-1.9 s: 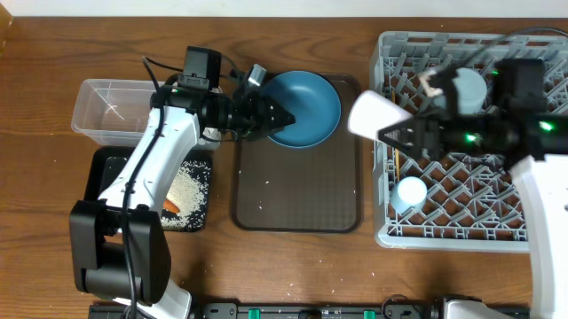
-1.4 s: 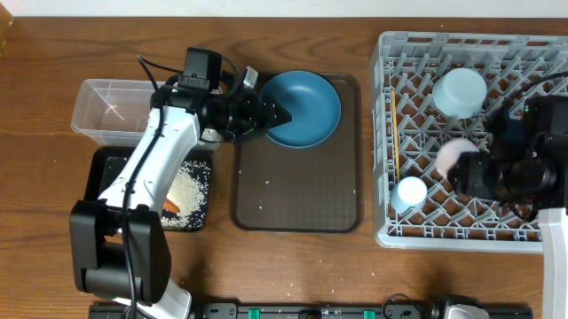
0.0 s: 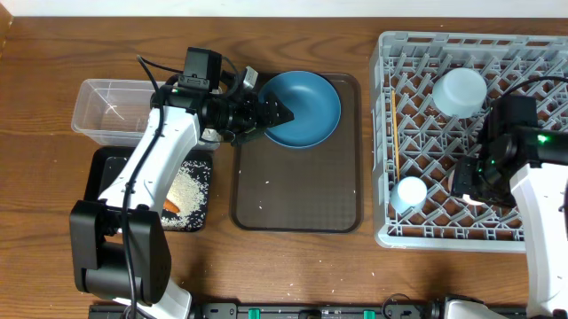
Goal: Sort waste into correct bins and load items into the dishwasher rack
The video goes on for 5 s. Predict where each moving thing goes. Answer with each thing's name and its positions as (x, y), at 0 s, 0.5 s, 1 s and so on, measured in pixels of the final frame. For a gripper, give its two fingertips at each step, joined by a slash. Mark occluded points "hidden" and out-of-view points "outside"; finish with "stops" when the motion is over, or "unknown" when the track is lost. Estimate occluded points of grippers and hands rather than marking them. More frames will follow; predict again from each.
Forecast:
pink cup: (469, 184) (464, 186) (455, 191) stops
robot's left gripper: (264, 130)/(292, 117) (264, 130)/(292, 117) (264, 130)/(292, 117) (264, 130)/(292, 117) (264, 130)/(292, 117) (258, 100)/(284, 87) (144, 84)/(157, 56) (101, 93)/(108, 63) stops
robot's right gripper: (457, 189)/(486, 196) (456, 191)/(485, 198) (452, 190)/(488, 199) (449, 188)/(488, 197) (407, 148)/(447, 153) (364, 131)/(394, 124) (308, 110)/(322, 102) (275, 117)/(298, 103) (247, 133)/(268, 115) (263, 147)/(278, 134) (277, 152)/(279, 149)

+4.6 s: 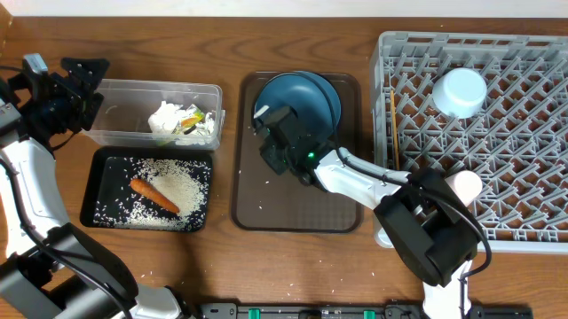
large dark blue bowl: (297, 110) (304, 117) (311, 124) (313, 126) (314, 128) (326, 102) (427, 101) (476, 105) (490, 122) (501, 143) (511, 164)
robot's right gripper: (267, 146)/(277, 137) (279, 155)/(282, 152) (281, 162)/(296, 148) (274, 164)/(286, 153) (280, 157)/(280, 157) (285, 143)/(285, 143) (433, 106)/(433, 106) (492, 94)/(492, 94) (517, 100)/(517, 100) (563, 122)/(560, 127) outside

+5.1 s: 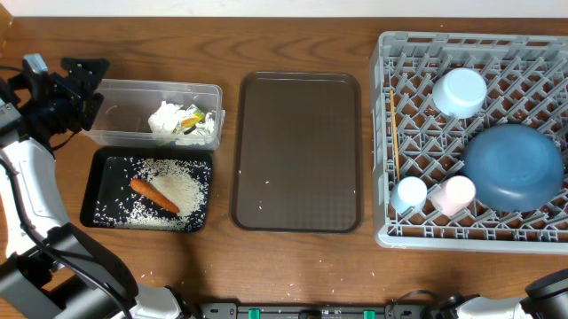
robot's right gripper: outside (564, 122)/(559, 138) (510, 146)/(520, 159) (534, 136)/(547, 152) (492, 99)/(515, 106) (424, 107)/(473, 100) (421, 108)/(470, 99) (421, 108)/(470, 99) (434, 109)/(494, 95) (492, 193)/outside (517, 291)/outside

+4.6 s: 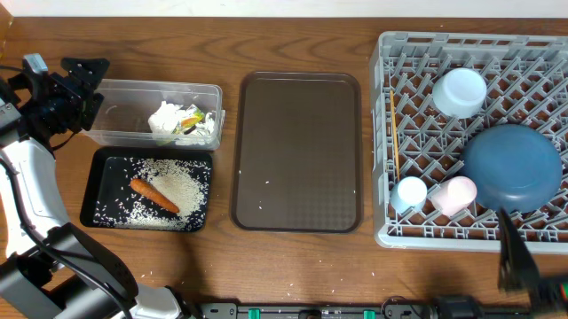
robot's right gripper: (501, 215)/outside (517, 302)/outside (488, 282)/outside (432, 189)/(497, 173) (412, 178)/(466, 165) (420, 175)/(470, 174) (421, 179)/(470, 181) stops

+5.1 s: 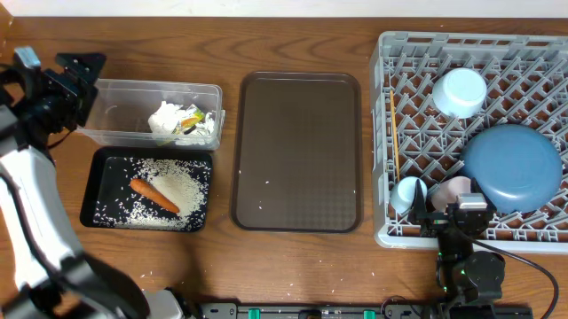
robot's left gripper: (95, 83)/(105, 53) (182, 65)/(210, 64) (201, 115)/(236, 150) (217, 176)/(252, 214) (204, 173)/(245, 199) (172, 166)/(218, 175) (168, 180)/(212, 181) (167, 179)/(213, 183) (161, 180)/(207, 182) stops

